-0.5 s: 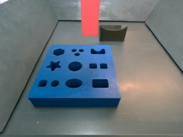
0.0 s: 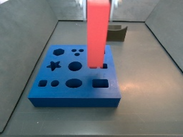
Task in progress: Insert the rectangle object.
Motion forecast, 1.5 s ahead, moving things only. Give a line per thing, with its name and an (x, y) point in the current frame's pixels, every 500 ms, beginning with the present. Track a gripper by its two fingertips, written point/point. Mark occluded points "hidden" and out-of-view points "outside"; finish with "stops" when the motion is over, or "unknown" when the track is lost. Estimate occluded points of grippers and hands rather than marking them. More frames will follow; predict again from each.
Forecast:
red rectangular block: (97, 34) (106, 53) (106, 58) (103, 65)
robot gripper: (85, 20)/(110, 21) (96, 41)/(122, 42) (95, 47)/(121, 48) (94, 55)/(117, 57)

